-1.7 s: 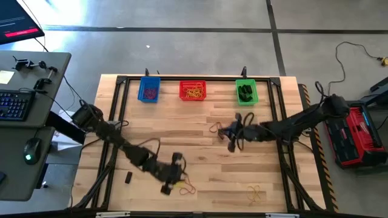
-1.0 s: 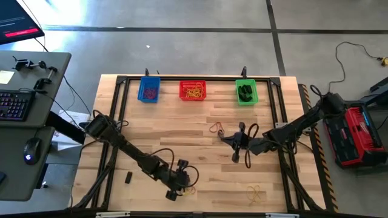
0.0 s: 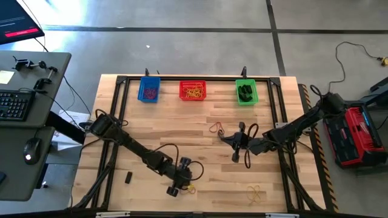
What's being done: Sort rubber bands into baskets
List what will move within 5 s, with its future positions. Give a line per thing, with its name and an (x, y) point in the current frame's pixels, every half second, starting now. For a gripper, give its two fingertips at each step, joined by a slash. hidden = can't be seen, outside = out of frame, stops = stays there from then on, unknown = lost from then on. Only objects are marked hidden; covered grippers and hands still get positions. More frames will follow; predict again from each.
red rubber band: (187, 188) (186, 188) (183, 164) hidden hidden hidden hidden hidden hidden hidden (151, 90)
robot's left gripper: (190, 179)/(188, 186) (187, 181)/(187, 182) (183, 155)/(183, 156) (170, 113)/(170, 113) (154, 87)/(154, 87) (145, 79)/(145, 79) (148, 83)/(148, 83) (149, 86)/(149, 87) (155, 83)/(159, 87) (165, 85)/(169, 90) (176, 104)/(178, 109)
robot's right gripper: (221, 139)/(221, 139) (221, 140)/(221, 140) (221, 140)/(221, 140) (221, 140)/(221, 140) (221, 140)/(221, 140) (222, 140)/(222, 140) (222, 140)/(222, 140) (222, 140)/(222, 140) (223, 140)/(223, 140) (222, 134)/(224, 129) (220, 136)/(224, 130)

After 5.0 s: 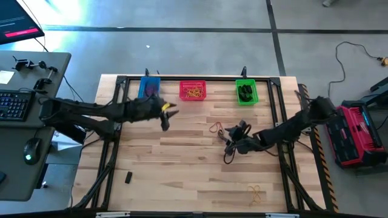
wide black rubber band: (221, 134) (221, 134) (221, 134) (231, 115) (240, 99) hidden hidden hidden hidden hidden hidden
robot's left gripper: (176, 104)/(178, 109) (178, 123)/(179, 129) (176, 129)/(177, 136) (178, 137)/(179, 144) (182, 140)/(183, 147) (184, 144)/(184, 150) (184, 144)/(184, 150) (184, 144)/(184, 150) stops
robot's right gripper: (220, 136)/(224, 130) (220, 137)/(224, 132) (222, 134)/(222, 134) (227, 121)/(227, 121) (245, 98)/(245, 98) (252, 93)/(252, 93) (250, 89)/(250, 89) (248, 90)/(248, 90) (244, 88)/(248, 86) (240, 100)/(244, 96) (237, 135)/(239, 129)

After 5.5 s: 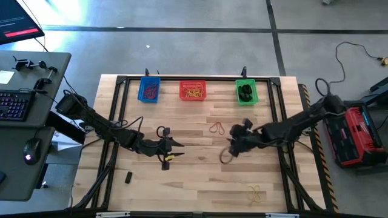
red rubber band: (216, 128) (216, 128) (216, 129) (215, 130) (208, 135) (204, 140) (203, 140) (202, 141) (202, 143) stops
robot's left gripper: (184, 147)/(184, 153) (184, 147)/(184, 153) (184, 147)/(184, 153) (184, 146)/(184, 153) (184, 145)/(184, 151) (184, 145)/(185, 151) (187, 145)/(187, 151) (195, 145)/(196, 152) (198, 145)/(199, 155) (198, 139)/(200, 149) (200, 141)/(201, 147)
robot's right gripper: (228, 138)/(231, 133) (218, 125)/(222, 120) (218, 124)/(220, 121) (216, 124)/(216, 124) (207, 133)/(207, 133) (204, 136)/(204, 136) (204, 137)/(204, 137) (204, 138)/(204, 138) (204, 139)/(204, 139) stops

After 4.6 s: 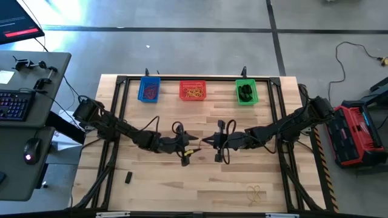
red rubber band: (202, 144) (201, 145) (196, 143) (181, 128) (156, 96) (153, 90) (151, 86) (150, 87) (150, 90) hidden (150, 91)
robot's left gripper: (199, 139)/(201, 149) (200, 142)/(201, 145) (198, 141)/(198, 141) (183, 126)/(183, 126) (156, 102)/(156, 102) (147, 88)/(147, 88) (140, 85)/(140, 85) (147, 82)/(147, 82) (146, 82)/(146, 82) (147, 88)/(148, 89) (150, 88)/(153, 92)
robot's right gripper: (202, 140)/(202, 140) (202, 142)/(202, 142) (202, 144)/(202, 139) (204, 140)/(205, 133) stops

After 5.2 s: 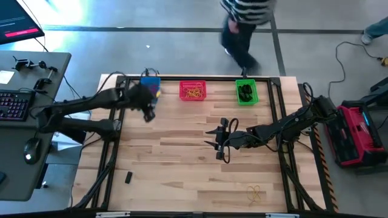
robot's left gripper: (153, 100)/(155, 105) (150, 140)/(150, 145) (140, 169)/(139, 175) (129, 170)/(128, 178) (131, 172)/(130, 179) (131, 176)/(131, 177) (125, 182)/(125, 183) (126, 179)/(130, 185) (129, 181)/(129, 182) (160, 176)/(160, 176) (192, 166)/(192, 166)
robot's right gripper: (205, 141)/(206, 134) (205, 141)/(206, 134) (205, 141)/(206, 134) (205, 141)/(206, 134) (205, 141)/(206, 134) (205, 141)/(206, 134) (205, 141)/(206, 134) (205, 142)/(206, 134) (205, 142)/(206, 135) (206, 155)/(205, 147) (209, 166)/(207, 157)

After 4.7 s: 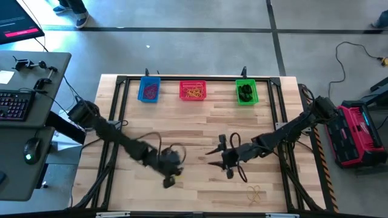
wide black rubber band: hidden (196, 162) (203, 163) (206, 163) (207, 162) (206, 157) (207, 148) (225, 112) hidden hidden hidden
robot's left gripper: (177, 172)/(177, 172) (195, 164)/(195, 164) (201, 163)/(201, 163) (207, 165)/(207, 165) (207, 165)/(207, 166) (205, 155)/(205, 161) (203, 155)/(202, 163) (202, 154)/(201, 161) stops
robot's right gripper: (208, 162)/(206, 154) (209, 166)/(207, 158) (207, 162)/(205, 154) (208, 165)/(206, 157) (207, 161)/(207, 161) (208, 162)/(208, 162) (210, 152)/(210, 152) (224, 114)/(224, 114) (240, 93)/(240, 93) (243, 98)/(245, 96) (239, 105)/(243, 99)

